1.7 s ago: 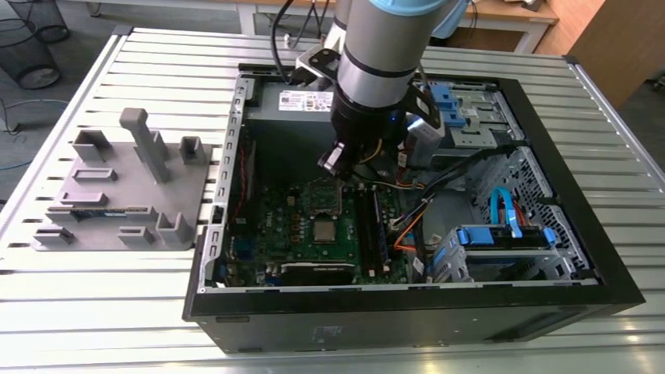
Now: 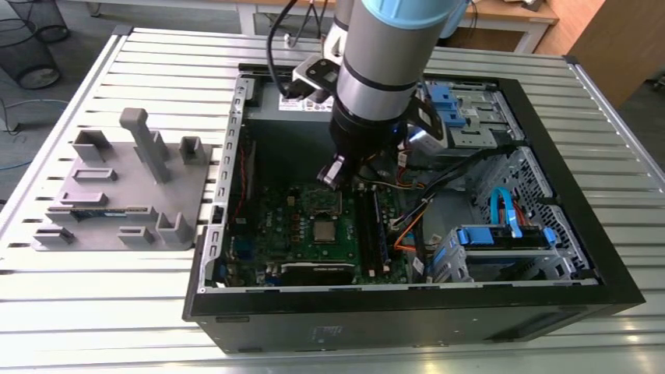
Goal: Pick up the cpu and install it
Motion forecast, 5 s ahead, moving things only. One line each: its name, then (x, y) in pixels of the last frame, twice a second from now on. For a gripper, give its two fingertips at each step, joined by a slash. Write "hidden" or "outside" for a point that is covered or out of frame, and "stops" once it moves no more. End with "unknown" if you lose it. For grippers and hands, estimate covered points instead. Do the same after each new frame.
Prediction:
metal CPU socket cover: (324, 203) (324, 207) (324, 217) (324, 231) stops
gripper: (345, 188)/(345, 189) (345, 193)/(345, 193) (345, 198)/(345, 198) (345, 202)/(345, 202) (345, 202)/(345, 202) (345, 202)/(345, 202) (344, 203)/(344, 203) (340, 205)/(340, 206) stops

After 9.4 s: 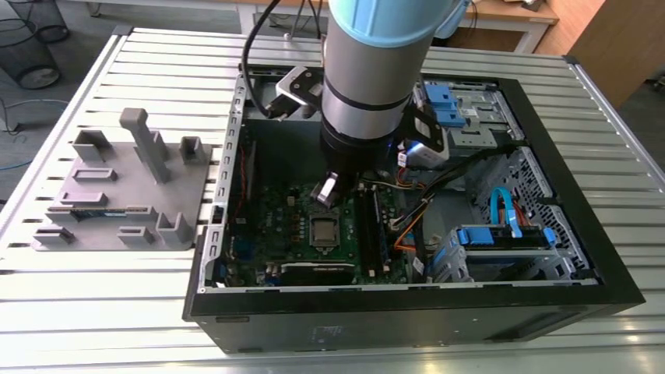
gripper: (345, 199)/(345, 199) (345, 197)/(345, 198) (345, 196)/(345, 196) (345, 193)/(345, 194) (348, 192)/(348, 192) (351, 190)/(351, 190) (352, 185)/(351, 186) (352, 181)/(352, 182) stops

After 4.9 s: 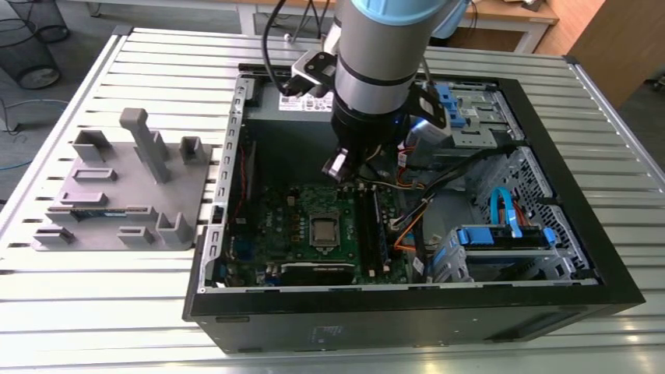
gripper: (352, 178)/(352, 178) (352, 177)/(352, 177) (352, 177)/(351, 177) (351, 178)/(351, 178) (350, 179)/(350, 179) (348, 180)/(348, 181) (347, 184)/(346, 184) (346, 189)/(346, 189) (347, 195)/(346, 196) stops

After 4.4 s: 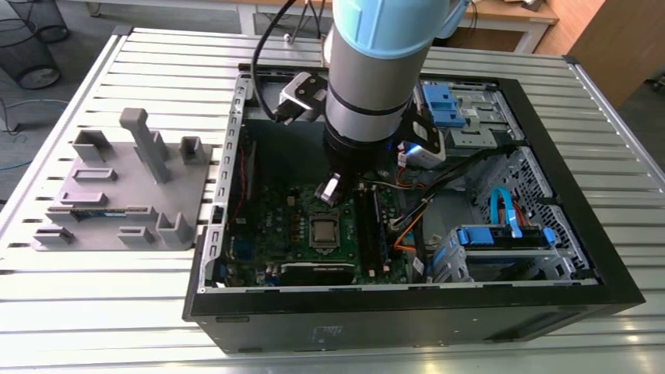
gripper: (347, 198)/(346, 198) (347, 198)/(346, 199) (346, 201)/(346, 201) (346, 205)/(345, 205) (345, 209)/(345, 209) (344, 211)/(344, 211) (344, 211)/(344, 211) (344, 214)/(344, 214) (344, 216)/(344, 216) (344, 218)/(344, 219) (344, 222)/(344, 222)

